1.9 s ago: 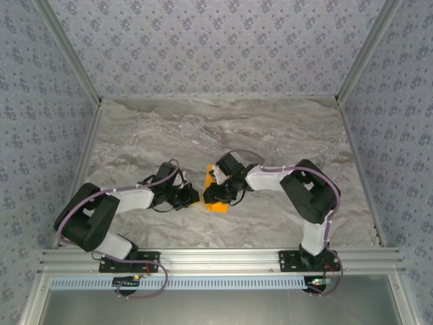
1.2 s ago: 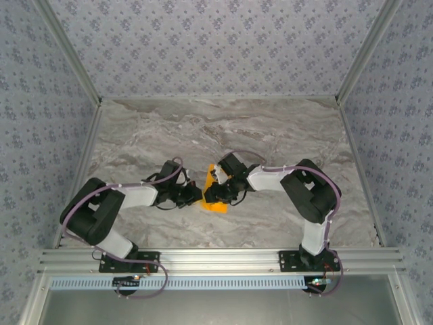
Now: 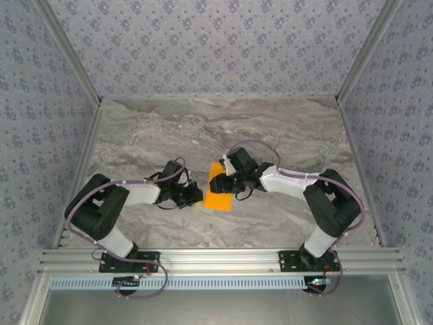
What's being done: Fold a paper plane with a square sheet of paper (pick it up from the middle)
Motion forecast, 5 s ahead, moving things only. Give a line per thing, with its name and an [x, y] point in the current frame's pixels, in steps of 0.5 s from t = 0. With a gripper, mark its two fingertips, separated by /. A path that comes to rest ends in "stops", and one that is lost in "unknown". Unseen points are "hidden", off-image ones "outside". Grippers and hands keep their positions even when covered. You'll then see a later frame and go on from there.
robot's left gripper: [204, 200]/[204, 200] [204, 200]/[204, 200] [205, 203]/[206, 202] [206, 198]/[210, 196] [208, 195]/[212, 193] [210, 195]/[213, 192] [210, 194]/[213, 192] [209, 195]/[212, 193] [210, 194]/[212, 192] [215, 190]/[218, 188] [219, 189]/[221, 188]
robot's right gripper: [211, 189]/[220, 190] [219, 194]/[227, 194] [219, 194]/[227, 194] [218, 193]/[226, 193] [217, 193]/[225, 193] [223, 191]/[230, 193] [215, 196]/[222, 197] [212, 197]/[219, 198] [220, 193]/[220, 193] [224, 191]/[224, 191] [227, 189]/[228, 189]

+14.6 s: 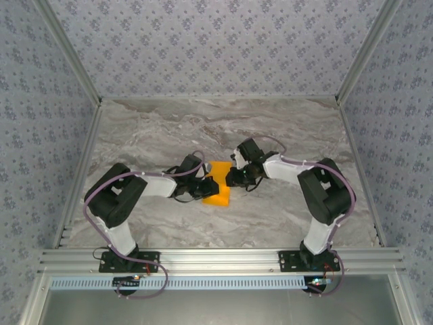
robot's right gripper: [227, 185]/[230, 185] [226, 193]/[228, 193] [221, 198]/[222, 198] [220, 201]/[221, 201] [222, 201]/[222, 201] [223, 200]/[223, 200] [223, 199]/[223, 199] [223, 197]/[224, 197] [222, 202]/[223, 202] stops

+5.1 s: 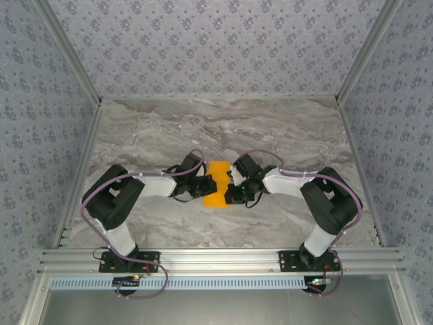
robot's left gripper: [215, 190]/[216, 190] [215, 190]/[216, 190] [215, 190]/[216, 190] [215, 190]/[216, 190] [215, 190]/[216, 190] [216, 190]/[217, 189] [221, 195]/[222, 195] [218, 195]/[218, 195] [204, 187]/[205, 187] [214, 193]/[215, 193] [206, 186]/[207, 185]

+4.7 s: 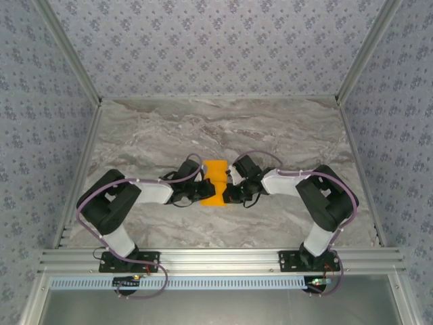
robot's left gripper: [214, 192]/[214, 192] [206, 184]/[207, 184] [217, 189]/[218, 189] [201, 177]/[201, 177] [207, 176]/[208, 176] [209, 185]/[210, 185] stops
robot's right gripper: [224, 202]/[225, 202] [224, 202]/[225, 202] [224, 202]/[224, 202] [223, 202]/[224, 202] [223, 201]/[223, 201] [222, 201]/[222, 201] [215, 193]/[215, 193] [222, 202]/[223, 202] [222, 199]/[223, 199] [221, 201]/[222, 201] [233, 188]/[237, 188]

